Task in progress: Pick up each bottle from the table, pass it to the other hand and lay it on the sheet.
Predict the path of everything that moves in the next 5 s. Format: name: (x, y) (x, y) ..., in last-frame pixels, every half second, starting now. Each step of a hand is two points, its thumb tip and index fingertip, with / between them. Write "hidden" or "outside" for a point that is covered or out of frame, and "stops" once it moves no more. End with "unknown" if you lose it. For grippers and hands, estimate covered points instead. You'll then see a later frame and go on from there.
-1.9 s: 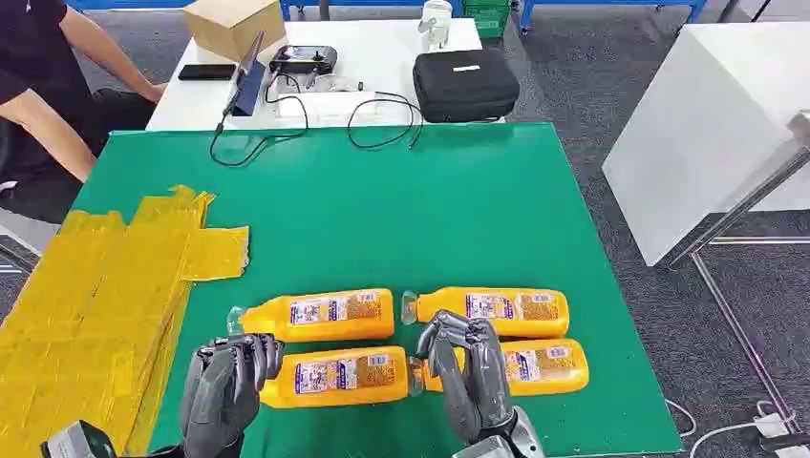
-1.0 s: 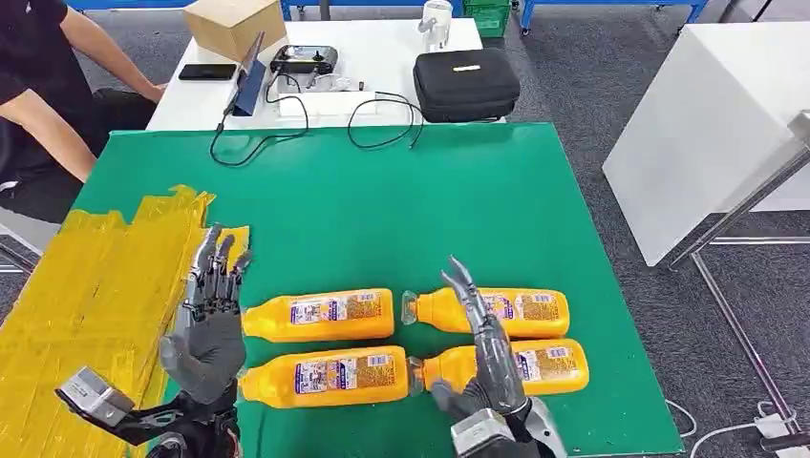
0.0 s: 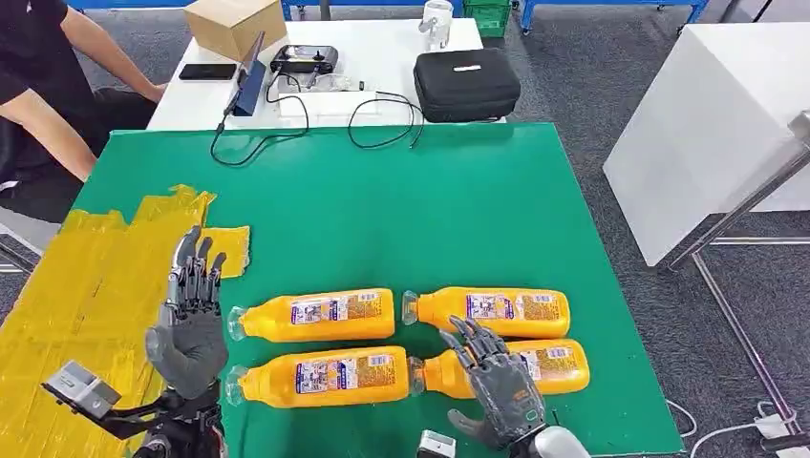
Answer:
orange juice bottle: (501, 368) (501, 368) (501, 368) (501, 367) (501, 367) (501, 366) (499, 361) (497, 357) (454, 354) (453, 343) (409, 275)
orange juice bottle: (320, 378) (320, 378) (320, 378) (320, 378) (320, 378) (320, 378) (321, 379) (323, 380) (304, 379) stops
orange juice bottle: (489, 311) (489, 311) (489, 311) (489, 311) (489, 311) (489, 311) (485, 301) (483, 293) stops
left robot hand: (153, 334)/(197, 228) (138, 338)/(180, 232) (125, 340)/(164, 235) (117, 340)/(156, 234) (116, 340)/(156, 234) (115, 338)/(157, 233) (117, 330)/(159, 227) (119, 323)/(162, 223) (127, 334)/(163, 234) (182, 330)/(166, 240) (255, 333)/(239, 245)
right robot hand: (452, 416)/(442, 333) (475, 428)/(464, 346) (498, 435)/(489, 354) (520, 421)/(524, 341) (525, 414)/(533, 334) (523, 407)/(533, 329) (519, 397)/(526, 328) (521, 391)/(524, 331) (475, 396)/(482, 322) (464, 390)/(480, 309) (413, 331)/(440, 253)

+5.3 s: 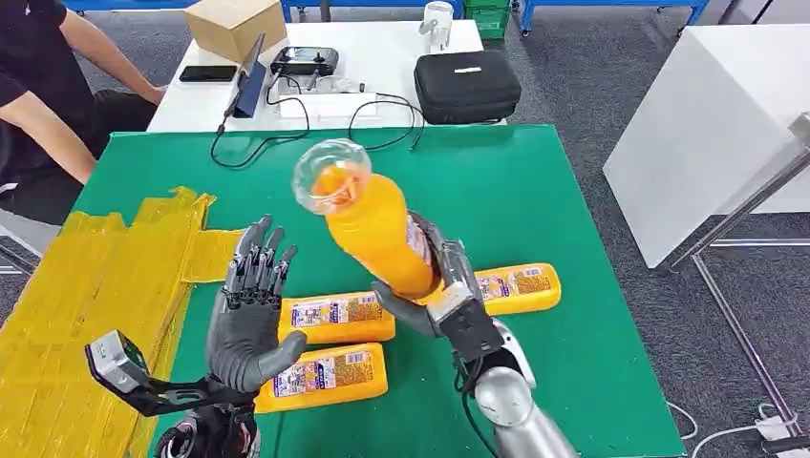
orange juice bottle: (373, 225) (276, 256) (209, 314) (194, 325) (189, 330) (176, 314) (159, 307) (143, 321) (138, 328) (149, 327) (161, 325)
left robot hand: (300, 337)/(294, 249) (301, 334)/(281, 251) (265, 337)/(252, 249) (250, 347)/(250, 273) (245, 350)/(250, 284) (231, 325)/(216, 286) (214, 312)/(182, 287) (197, 326)/(162, 289) (188, 335)/(153, 287) (189, 337)/(162, 276) (190, 339)/(171, 266)
right robot hand: (375, 288)/(408, 214) (313, 312)/(320, 235) (276, 354)/(263, 276) (267, 363)/(248, 282) (264, 365)/(245, 286) (289, 387)/(275, 307) (311, 401)/(302, 325) (319, 399)/(314, 330) (320, 400)/(316, 336) (309, 405)/(302, 344) (297, 411)/(287, 352)

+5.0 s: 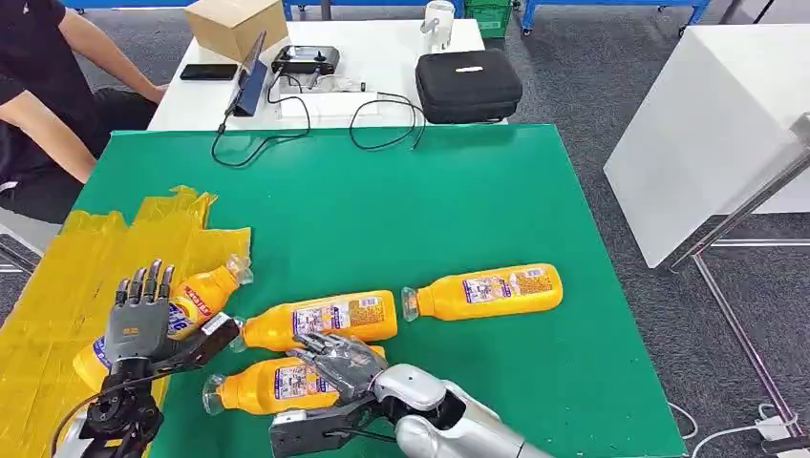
orange juice bottle: (161, 325) (159, 316) (161, 309) (153, 279) (125, 205) (97, 131) (135, 95) (158, 96) stops
orange juice bottle: (297, 383) (301, 386) (307, 390) (308, 383) (306, 364) (304, 345) (312, 307) (307, 286) (280, 283) (242, 292) (212, 311)
left robot hand: (190, 339)/(171, 266) (177, 326)/(163, 261) (147, 310)/(130, 242) (110, 313)/(93, 229) (76, 326)/(77, 237) (42, 339)/(60, 245) (145, 353)/(158, 257) (219, 361)/(228, 279) (252, 359)/(252, 293) (250, 349)/(241, 287) (233, 354)/(231, 291)
right robot hand: (297, 411)/(287, 352) (302, 419)/(295, 362) (313, 421)/(312, 361) (317, 417)/(319, 358) (319, 405)/(323, 342) (321, 393)/(327, 326) (323, 366)/(343, 290) (318, 347)/(340, 272) (298, 341)/(315, 269) (267, 345)/(277, 274) (246, 361)/(250, 289)
human hand on the left: outside outside outside (33, 228)/(50, 246) (46, 180)/(80, 203) (59, 132)/(110, 159) (125, 114)/(158, 134) (116, 109)/(134, 121) (96, 104)/(109, 110) outside outside

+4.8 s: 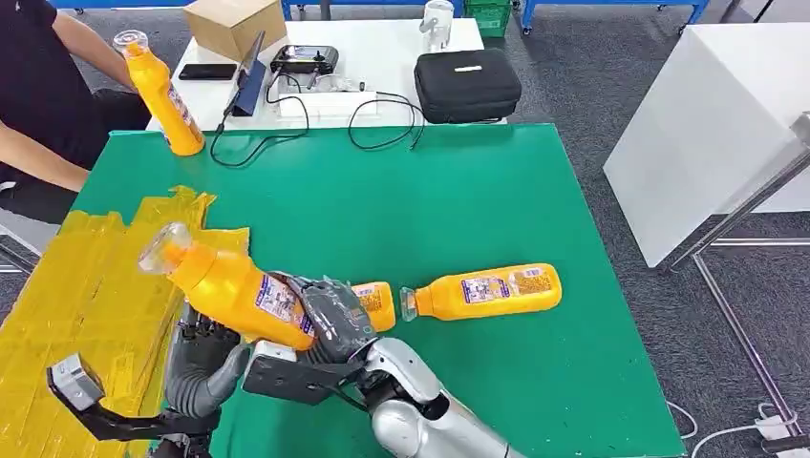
orange juice bottle: (234, 294) (180, 337) (159, 355) (162, 355) (149, 345) (125, 330) (101, 314) (114, 309) (137, 306) (159, 302) (180, 254)
left robot hand: (244, 348)/(237, 286) (215, 362)/(223, 298) (204, 368)/(218, 306) (207, 363)/(219, 316) (195, 349)/(187, 314) (175, 331)/(134, 305) (155, 312)/(80, 295) (165, 313)/(100, 284) (184, 318)/(137, 272) (202, 324)/(175, 259) (213, 310)/(173, 254)
right robot hand: (257, 347)/(268, 275) (229, 384)/(222, 310) (217, 399)/(203, 324) (216, 398)/(201, 323) (224, 392)/(212, 320) (238, 384)/(233, 315) (253, 376)/(254, 310) (252, 377)/(253, 311) (248, 381)/(248, 314) (243, 385)/(242, 318) (240, 396)/(242, 328)

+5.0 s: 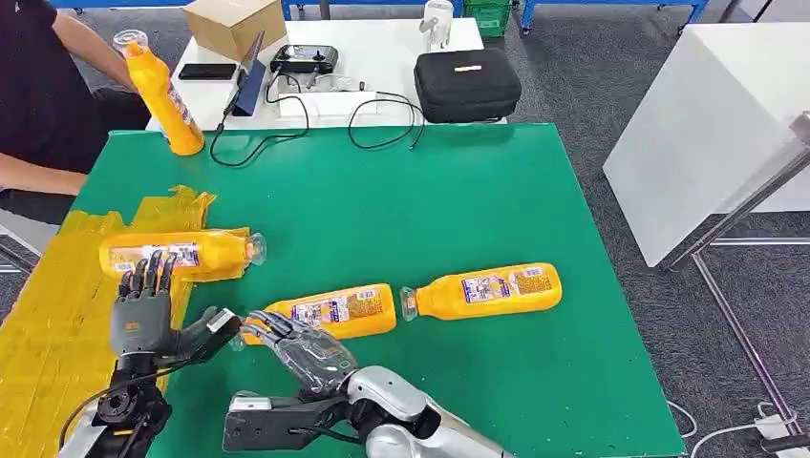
orange juice bottle: (180, 254) (186, 239) (175, 232) (84, 161) (104, 99) (118, 101) stops
orange juice bottle: (315, 315) (315, 315) (315, 315) (313, 317) (311, 318) (306, 338) (308, 330) (297, 309) (286, 288) (255, 286) (216, 302)
left robot hand: (213, 310)/(173, 254) (125, 272)/(101, 235) (89, 276)/(100, 220) (84, 277)/(100, 211) (81, 275)/(99, 205) (77, 264)/(99, 195) (77, 262)/(108, 197) (131, 299)/(141, 232) (185, 337)/(174, 268) (221, 342)/(205, 274) (223, 342)/(214, 276)
right robot hand: (240, 396)/(242, 328) (263, 371)/(281, 288) (308, 321)/(346, 248) (308, 323)/(341, 262) (306, 342)/(330, 286) (316, 355)/(329, 309) (319, 350)/(333, 302) (319, 344)/(328, 287) (319, 338)/(324, 271) (296, 337)/(297, 268) (266, 344)/(266, 278)
human hand on the left: outside (104, 157)/(115, 172) (91, 243)/(139, 202) (68, 145)/(121, 163) (125, 124)/(146, 142) (130, 130)/(146, 147) (99, 110)/(111, 123) outside outside outside outside

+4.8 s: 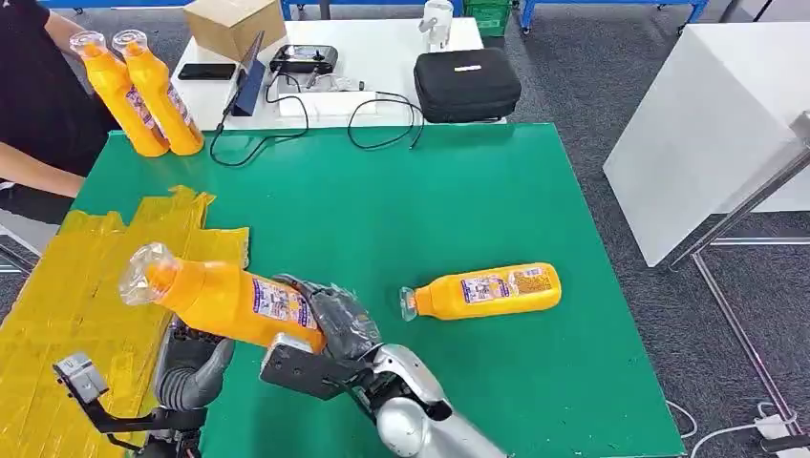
orange juice bottle: (225, 302) (202, 302) (181, 330) (164, 351) (159, 349) (158, 348) (172, 342) (156, 322) (139, 308) (148, 329) (174, 329)
left robot hand: (229, 342)/(218, 276) (215, 343)/(209, 276) (217, 354)/(213, 288) (217, 362)/(217, 299) (215, 358)/(219, 309) (216, 355)/(217, 314) (231, 351)/(224, 309) (204, 342)/(184, 287) (175, 336)/(148, 271) (181, 351)/(172, 290) (201, 358)/(186, 288)
right robot hand: (276, 343)/(275, 277) (252, 345)/(253, 278) (233, 364)/(236, 302) (217, 378)/(222, 321) (212, 375)/(217, 317) (211, 375)/(211, 314) (214, 375)/(204, 309) (251, 364)/(246, 299) (287, 354)/(289, 291) stops

